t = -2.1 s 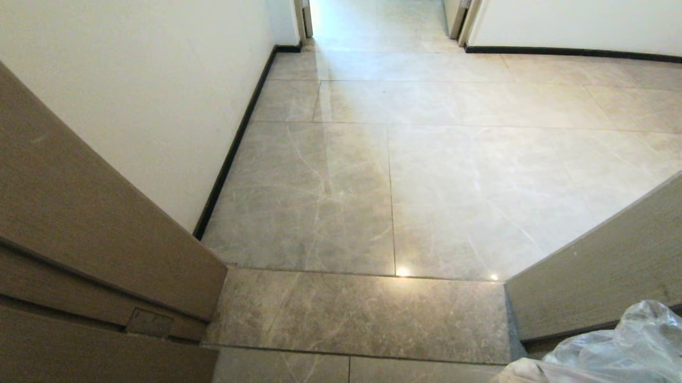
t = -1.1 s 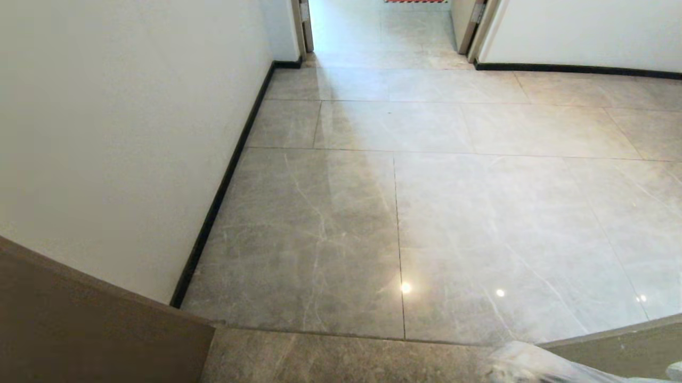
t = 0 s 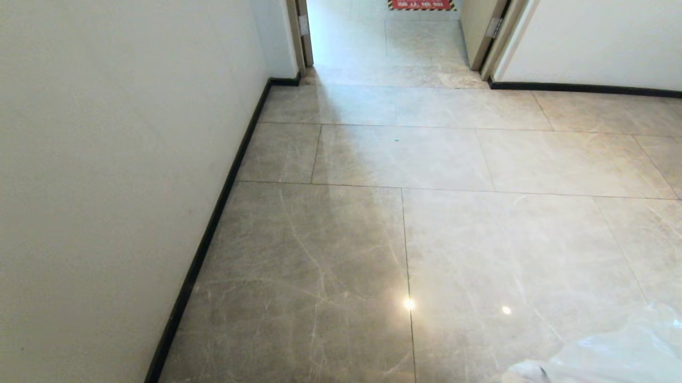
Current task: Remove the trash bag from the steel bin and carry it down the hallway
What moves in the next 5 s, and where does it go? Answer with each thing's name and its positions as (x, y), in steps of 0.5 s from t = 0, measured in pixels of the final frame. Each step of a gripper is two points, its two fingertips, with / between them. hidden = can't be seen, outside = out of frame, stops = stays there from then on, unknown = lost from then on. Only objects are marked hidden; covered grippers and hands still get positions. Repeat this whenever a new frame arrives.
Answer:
translucent plastic trash bag: (614, 357) (607, 354) (610, 355) (613, 357) (610, 355) (608, 354) (612, 360) (590, 352) (609, 347) (603, 355) (618, 362)

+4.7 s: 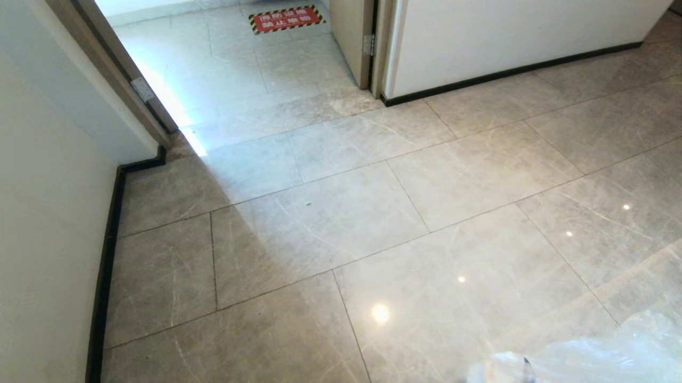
translucent plastic trash bag: (595, 360) (639, 364) (612, 360) (602, 351) (618, 353) (608, 351) (620, 359) (619, 357) (618, 355) (612, 351) (620, 355)

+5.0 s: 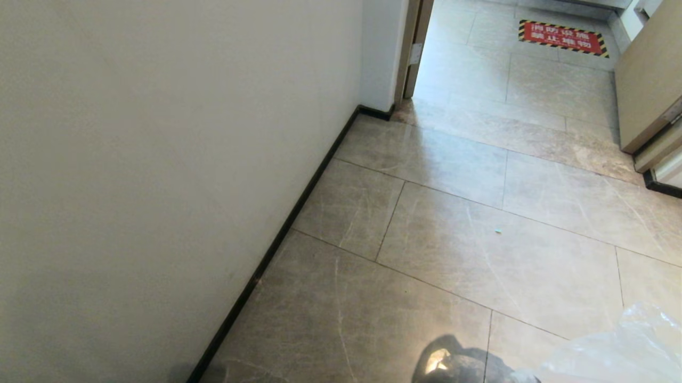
translucent plastic trash bag: (620, 355) (612, 351) (620, 355) (607, 351) (605, 348) (610, 349) (638, 355) (603, 354) (589, 350) (610, 354) (601, 363)

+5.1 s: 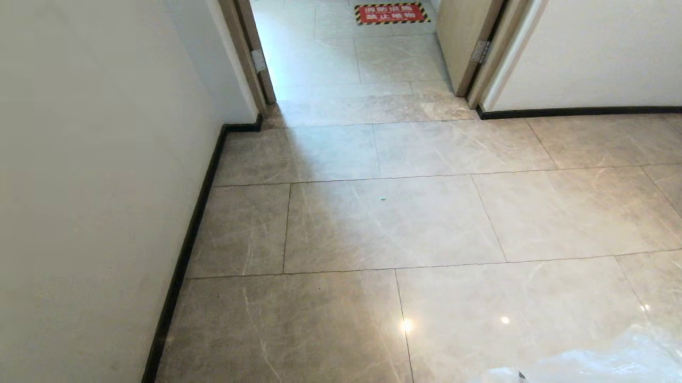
translucent plastic trash bag: (597, 366) (617, 344) (584, 355) (610, 349) (612, 351) (603, 353) (609, 351) (605, 350) (592, 347) (590, 349) (588, 352)

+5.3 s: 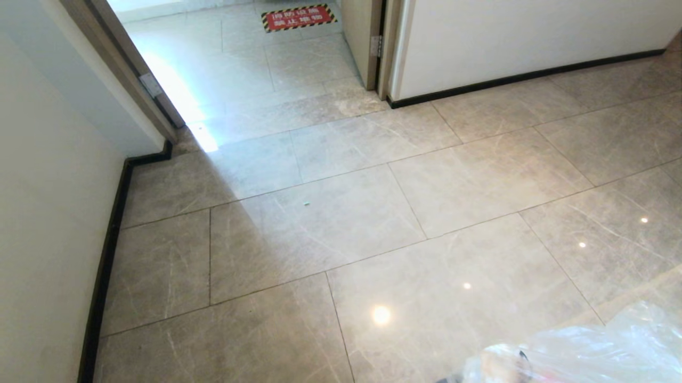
translucent plastic trash bag: (586, 353) (607, 360) (593, 349) (628, 353) (615, 349) (635, 350) (615, 347) (601, 349) (608, 353) (596, 351) (610, 355)

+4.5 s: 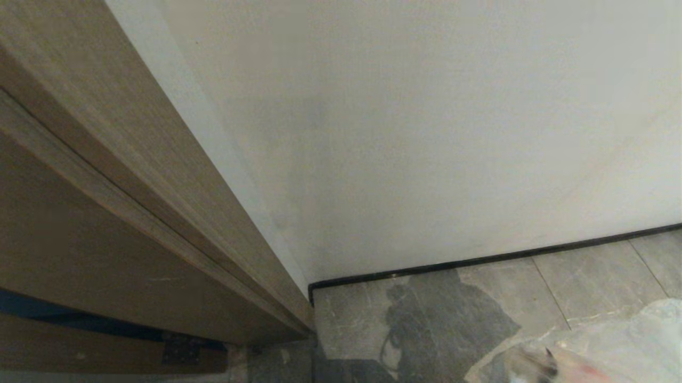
translucent plastic trash bag: (595, 351) (611, 355) (606, 350) (600, 345) (595, 339) (600, 348) (595, 335) (575, 320) (549, 324) (532, 312) (520, 294)
robot's right gripper: outside outside outside outside outside outside outside (646, 327)/(647, 327) (607, 323)/(608, 322) (581, 309)/(582, 309) (557, 293)/(558, 293)

